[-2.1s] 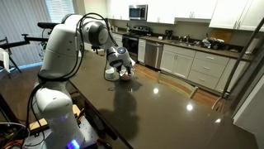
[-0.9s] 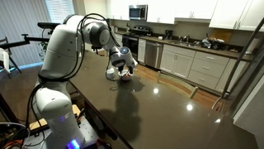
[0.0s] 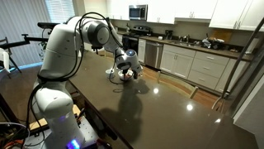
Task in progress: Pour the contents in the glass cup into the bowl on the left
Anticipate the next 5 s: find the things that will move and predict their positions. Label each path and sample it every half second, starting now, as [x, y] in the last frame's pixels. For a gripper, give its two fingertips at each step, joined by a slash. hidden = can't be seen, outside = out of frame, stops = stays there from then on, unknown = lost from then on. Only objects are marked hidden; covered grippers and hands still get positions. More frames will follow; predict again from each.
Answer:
clear glass cup: [130, 74] [130, 74] [130, 74] [130, 74] [130, 74] [130, 74] [131, 74] [132, 73] [133, 73] [135, 74] [138, 76]
gripper: [137, 78]/[137, 72] [137, 78]/[138, 72] [136, 79]/[137, 73] [135, 78]/[137, 72] [135, 78]/[138, 72] [136, 79]/[139, 74] [135, 78]/[138, 73] [135, 77]/[139, 72] [136, 75]/[141, 71] [136, 77]/[141, 73] [136, 78]/[142, 75]

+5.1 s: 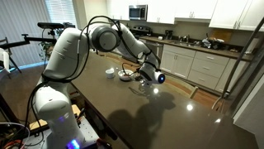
clear glass cup: [138, 77] [140, 80] [141, 82] [142, 83] [143, 84] [145, 85] stops
gripper: [136, 78]/[142, 75] [137, 79]/[143, 77] [138, 81]/[144, 79] [139, 82]/[145, 80] [139, 82]/[146, 81] [140, 82]/[148, 80] [143, 83]/[151, 81] [142, 82]/[150, 80] [142, 83]/[150, 81] [144, 82]/[152, 80] [148, 83]/[156, 80]

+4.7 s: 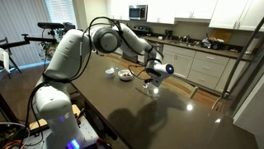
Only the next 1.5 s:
gripper: [146, 83]/[154, 80] [150, 82]/[158, 78] [152, 76]/[158, 70] [150, 74]/[154, 67]

